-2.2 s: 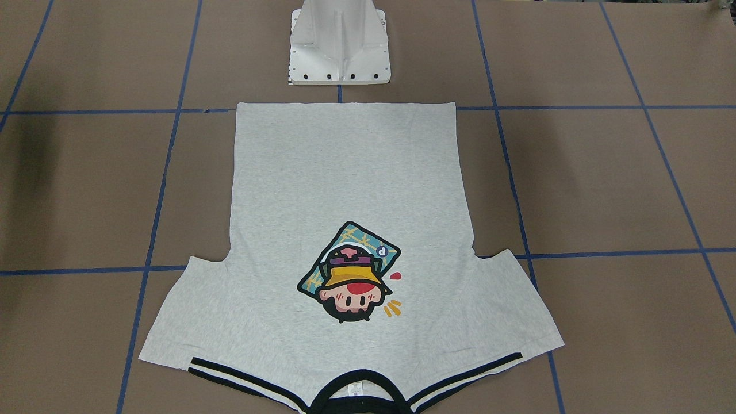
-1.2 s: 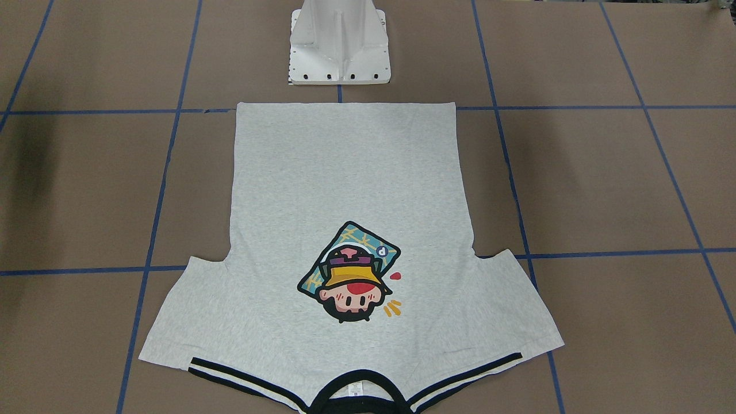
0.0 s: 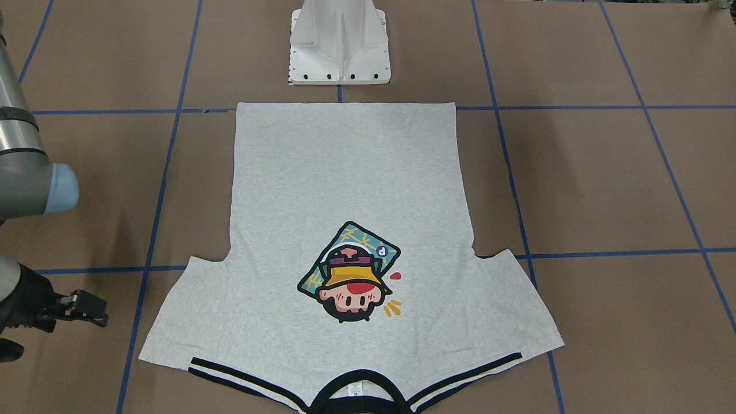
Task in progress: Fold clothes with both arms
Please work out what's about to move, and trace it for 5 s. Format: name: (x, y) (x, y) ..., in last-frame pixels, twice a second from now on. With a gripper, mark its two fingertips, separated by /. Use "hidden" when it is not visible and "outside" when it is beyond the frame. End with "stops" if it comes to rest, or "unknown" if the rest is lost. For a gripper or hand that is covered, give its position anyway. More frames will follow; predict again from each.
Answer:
grey cartoon-print T-shirt: (351, 261) (351, 261) (351, 261) (351, 261) (358, 261) (366, 261) stops
robot's left gripper: outside outside outside outside outside outside outside outside outside outside/(708, 190) (668, 244)/(625, 233)
robot's right gripper: (106, 323)/(57, 328) (157, 354)/(115, 351) (166, 364)/(129, 358) (160, 365)/(132, 359) (151, 363)/(150, 363) (220, 341)/(220, 341) (274, 338)/(274, 338) (272, 357)/(271, 357) (266, 368)/(266, 367) (293, 370)/(272, 361) (299, 343)/(254, 328)

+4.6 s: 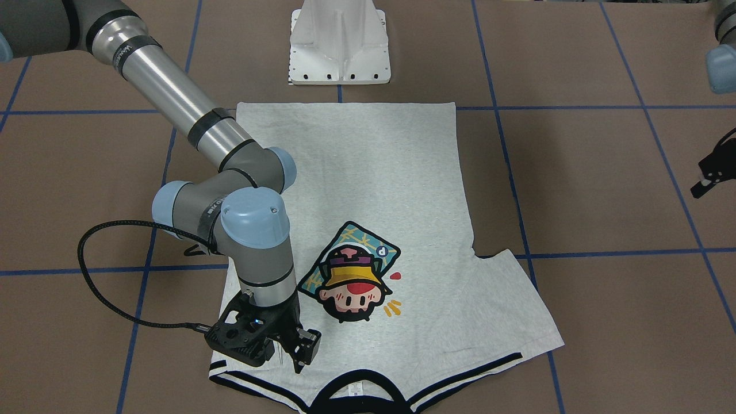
grey cartoon-print T-shirt: (371, 261) (371, 261) (371, 261) (371, 261) (371, 261) (371, 261) (371, 261) (370, 261) (364, 261) (358, 260) (355, 260)
robot's left gripper: outside/(696, 196) (649, 250)/(607, 241) (598, 296)/(561, 294) (579, 325)/(548, 330) (567, 331)/(543, 335) (564, 332)/(547, 335) (561, 333)/(548, 335) (547, 335)/(547, 335) (498, 330)/(497, 330) (466, 332)/(465, 332) (459, 351)/(458, 352)
robot's right gripper: (299, 368)/(272, 357) (290, 335)/(246, 321) (238, 285)/(197, 277) (225, 274)/(185, 266) stops

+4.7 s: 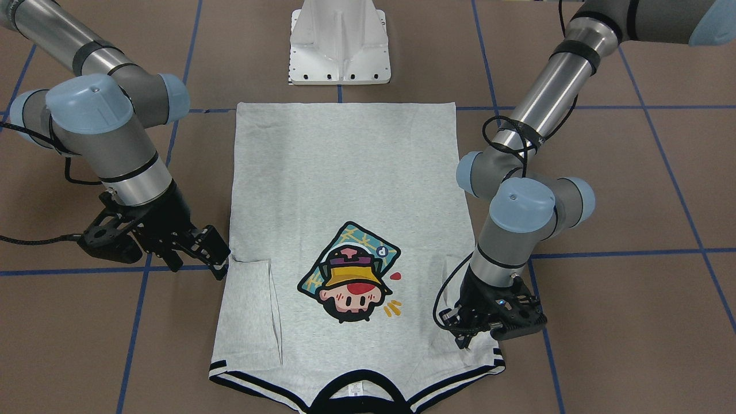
robot's left gripper: (461, 344)/(461, 344) (459, 348)/(449, 350) (455, 306)/(428, 306) (450, 240)/(424, 238) (455, 234)/(428, 232) (456, 234)/(429, 231) (458, 234)/(431, 232) (456, 226)/(430, 224) (453, 160)/(430, 161) (462, 121)/(443, 126) (460, 108)/(444, 114)
robot's right gripper: (222, 276)/(181, 269) (222, 276)/(181, 269) (239, 256)/(201, 247) (264, 146)/(231, 137) (252, 114)/(226, 102) (250, 111)/(228, 99) (246, 107)/(240, 104) stops

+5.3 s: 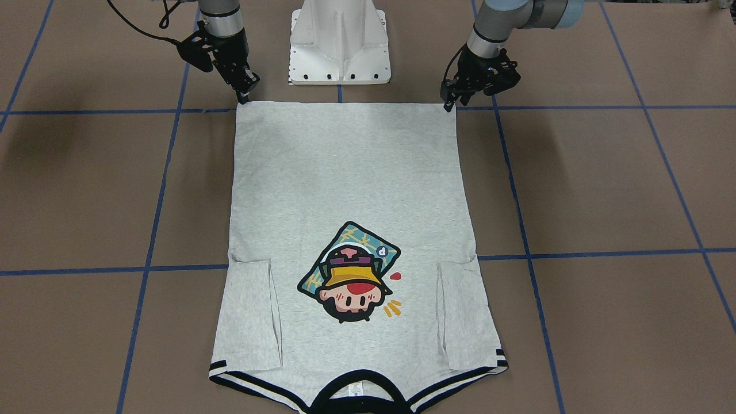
grey cartoon-print T-shirt: (355, 260) (355, 260) (355, 260) (354, 255) (351, 246) (349, 236) (347, 232) (348, 242) (348, 270) (348, 278) (349, 285)
robot's left gripper: (461, 105)/(445, 111) (458, 104)/(445, 109) (456, 105)/(447, 108) (449, 104)/(449, 104) (439, 88)/(439, 88) (435, 79)/(434, 79) (432, 75)/(432, 75) (436, 115)/(436, 115) (464, 184)/(464, 184) (481, 232)/(480, 232) (494, 275)/(494, 275)
robot's right gripper: (244, 104)/(244, 104) (245, 103)/(244, 103) (245, 103)/(245, 103) (245, 103)/(245, 103) (244, 89)/(244, 89) (235, 74)/(235, 74) (232, 83)/(231, 83) (234, 119)/(234, 119) (213, 177)/(213, 177) (206, 240)/(206, 240) (202, 296)/(202, 296)

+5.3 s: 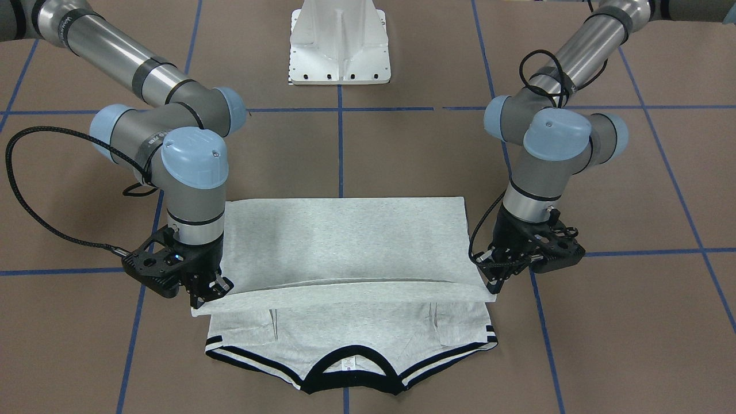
robot's left gripper: (493, 291)/(492, 291) (495, 310)/(495, 310) (500, 316)/(500, 316) (503, 320)/(502, 320) (517, 321)/(502, 325) stops
robot's right gripper: (199, 305)/(198, 305) (203, 318)/(202, 318) (201, 329)/(201, 329) (204, 331)/(202, 330) (211, 337)/(195, 327) (218, 308)/(200, 297) (236, 248)/(217, 237) (239, 215)/(221, 204) (244, 215)/(228, 204) (245, 221)/(231, 211) (242, 214)/(241, 214)

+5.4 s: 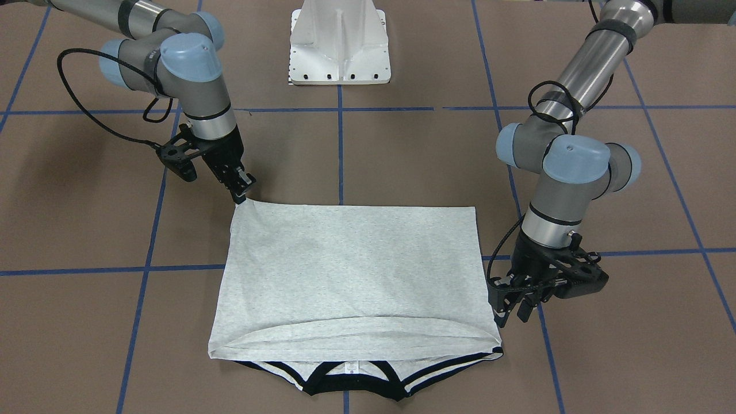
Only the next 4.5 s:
grey cartoon-print T-shirt: (354, 294) (327, 238) (299, 182) (285, 154) (285, 154) (285, 154) (285, 154) (294, 159) (304, 165) (332, 204)
robot's left gripper: (520, 320)/(499, 325) (493, 284)/(471, 287) (462, 212)/(441, 214) (434, 170)/(414, 175) (424, 151)/(406, 159) (416, 144)/(398, 153) (415, 148)/(400, 156) (415, 159)/(409, 161) (429, 181)/(428, 181) (446, 252)/(445, 252)
robot's right gripper: (240, 200)/(239, 199) (228, 116)/(228, 116) (233, 40)/(233, 39) (237, 61)/(218, 50) (253, 130)/(224, 112) (256, 145)/(226, 128) stops

